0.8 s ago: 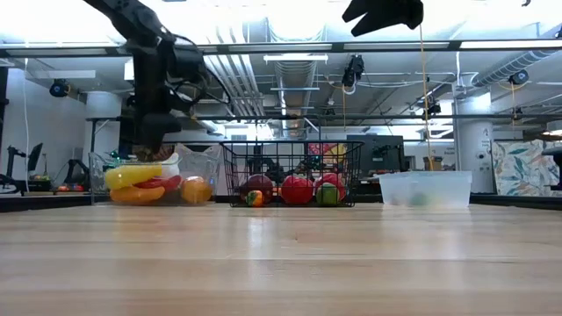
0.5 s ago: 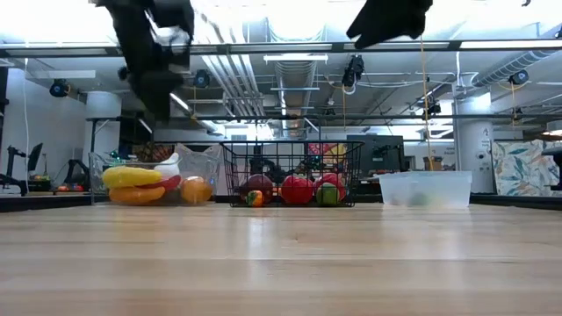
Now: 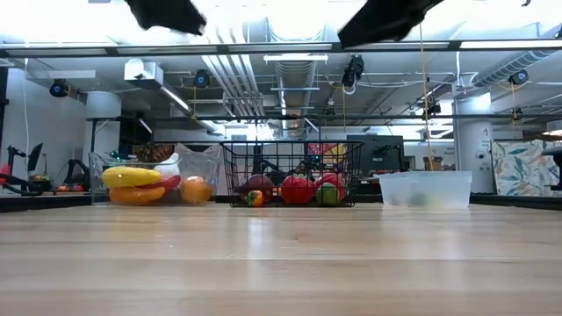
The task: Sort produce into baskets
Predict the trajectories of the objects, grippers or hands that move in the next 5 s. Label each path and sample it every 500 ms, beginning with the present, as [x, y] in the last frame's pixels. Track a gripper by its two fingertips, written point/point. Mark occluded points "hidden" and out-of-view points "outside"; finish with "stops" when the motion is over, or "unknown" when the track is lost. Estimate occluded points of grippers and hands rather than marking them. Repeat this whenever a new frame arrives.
robot's left gripper: [199, 39]/[203, 31] [206, 41]/[208, 32] [171, 47]/[170, 35] [144, 48]/[140, 34] [150, 75]/[142, 64] [151, 84]/[144, 78] [152, 87]/[146, 80] stops
robot's right gripper: [340, 40]/[343, 47] [346, 4]/[339, 18] [393, 9]/[383, 25] [423, 18]/[410, 35] [445, 25]/[431, 41] [450, 21]/[435, 35] outside/[452, 9] [463, 39]/[441, 51] [463, 51]/[441, 66] stops

